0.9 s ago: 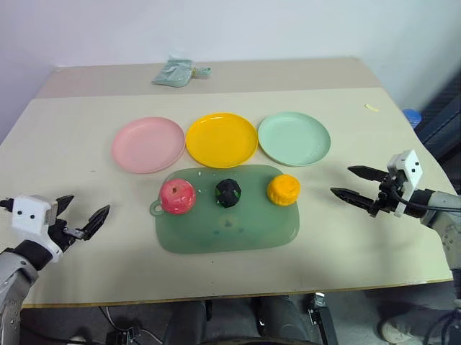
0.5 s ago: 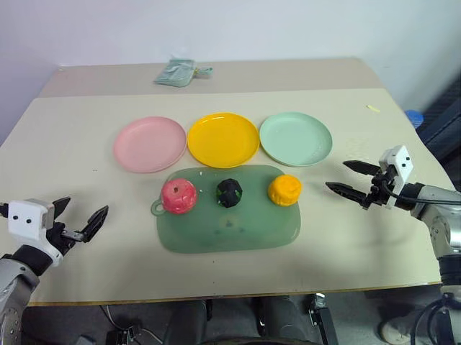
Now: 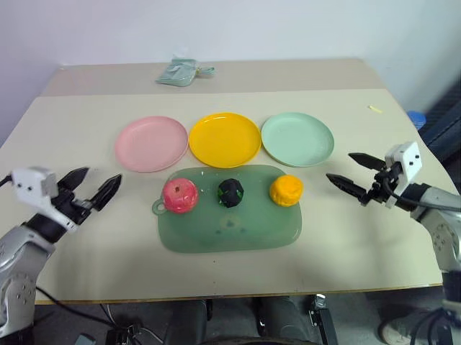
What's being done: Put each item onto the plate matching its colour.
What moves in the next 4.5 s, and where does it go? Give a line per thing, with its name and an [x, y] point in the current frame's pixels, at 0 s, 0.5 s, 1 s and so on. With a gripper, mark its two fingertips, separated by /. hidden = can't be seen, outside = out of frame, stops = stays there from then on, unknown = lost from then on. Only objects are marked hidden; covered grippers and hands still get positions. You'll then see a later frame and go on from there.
pinkish red round fruit: [178, 196] [178, 196] [171, 177] [145, 144] stops
dark green round vegetable: [228, 193] [228, 193] [228, 193] [228, 193] [228, 193] [227, 193] [283, 137] [293, 144] stops
yellow bell pepper: [284, 190] [284, 190] [284, 190] [284, 190] [284, 190] [284, 190] [284, 190] [284, 190] [278, 185] [235, 149]
left gripper: [89, 167]/[122, 174] [173, 177]/[189, 203] [163, 162]/[184, 181] [140, 137]/[164, 144] [109, 123]/[141, 135] [148, 180]/[171, 207] [179, 194]/[198, 223] [194, 205]/[210, 238] [201, 207]/[215, 241] [160, 188]/[183, 212]
right gripper: [348, 154]/[326, 174] [318, 165]/[299, 193] [292, 157]/[274, 189] [262, 160]/[245, 193] [235, 170]/[219, 201] [220, 184]/[215, 199] [277, 126]/[272, 135] [286, 162]/[274, 187] [280, 169]/[268, 192] [236, 138]/[223, 154]

